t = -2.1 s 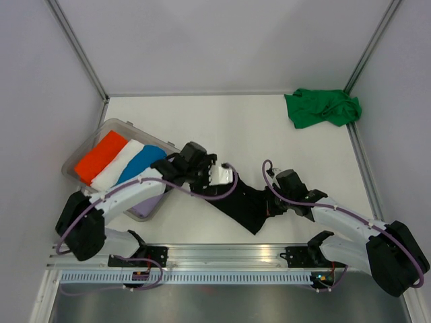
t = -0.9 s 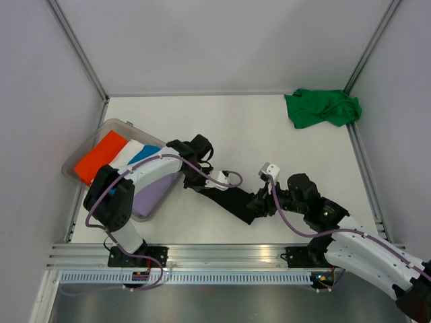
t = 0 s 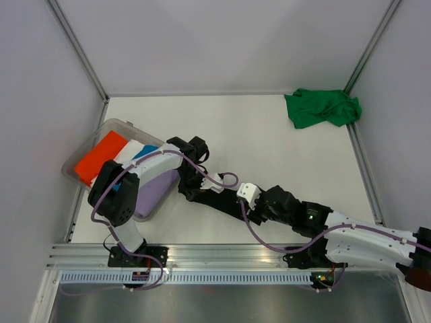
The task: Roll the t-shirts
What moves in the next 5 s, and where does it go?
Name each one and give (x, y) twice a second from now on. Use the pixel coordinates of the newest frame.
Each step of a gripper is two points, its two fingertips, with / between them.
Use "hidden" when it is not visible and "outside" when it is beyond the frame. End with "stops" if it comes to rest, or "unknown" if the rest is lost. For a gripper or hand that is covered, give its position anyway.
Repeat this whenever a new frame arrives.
black t-shirt: (225, 203) (224, 203) (219, 205) (223, 206) (229, 203) (225, 205) (234, 207) (238, 208) stops
robot's left gripper: (192, 199)/(192, 199) (194, 199)/(194, 199) (188, 199)/(188, 200) (196, 192)/(196, 199) (208, 187)/(210, 193) (203, 195)/(203, 195) (197, 189)/(199, 194) (224, 182)/(214, 203) (242, 191)/(229, 209) (243, 193)/(230, 210) (239, 198)/(233, 206)
robot's right gripper: (242, 212)/(248, 199) (243, 218)/(247, 203) (239, 215)/(239, 215) (247, 225)/(247, 225) (250, 226)/(250, 226) (249, 226)/(249, 226) (256, 226)/(256, 226) (259, 221)/(259, 221) (260, 219)/(260, 219) (260, 219)/(260, 219) (260, 216)/(264, 218)

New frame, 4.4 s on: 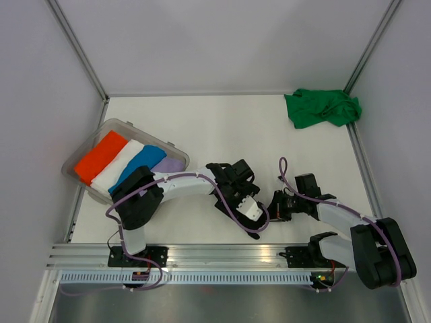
black t-shirt: (239, 209) (239, 206) (238, 204) (234, 185) (226, 154) (185, 110) (98, 126) (116, 158) (117, 161) stops
robot's left gripper: (243, 192)/(230, 210) (240, 197)/(232, 207) (239, 198)/(234, 206) (227, 177)/(228, 185) (224, 150)/(226, 156) (176, 105)/(182, 109) (89, 132)/(96, 135) (108, 160)/(114, 163) (109, 163)/(124, 169) (92, 148)/(114, 153) (83, 165)/(89, 165)
robot's right gripper: (260, 219)/(260, 219) (259, 218)/(263, 219) (266, 188)/(273, 189) (272, 186)/(280, 187) (273, 186)/(281, 186) (273, 185)/(281, 185) (272, 186)/(280, 187) (272, 188)/(280, 189) (272, 189)/(281, 189) (270, 175)/(278, 175) (269, 161)/(276, 161)

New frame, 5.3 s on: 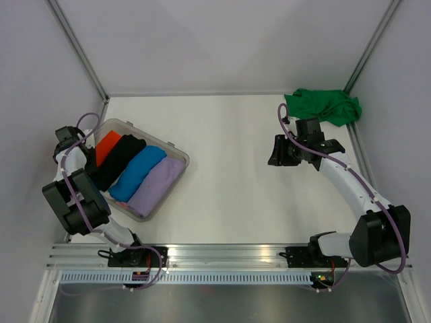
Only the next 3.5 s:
robot's left gripper: (90, 173)/(93, 173) (86, 179)/(90, 178) (96, 143)/(102, 144) (123, 137)/(128, 138) (96, 116)/(114, 120) (49, 169)/(76, 164) (63, 186)/(89, 179) (69, 192)/(95, 184)
robot's right gripper: (269, 163)/(276, 162) (269, 165)/(276, 165) (270, 162)/(277, 161) (274, 165)/(282, 165) (281, 156)/(290, 156) (291, 125)/(303, 126) (290, 119)/(302, 120) (289, 121)/(300, 122)

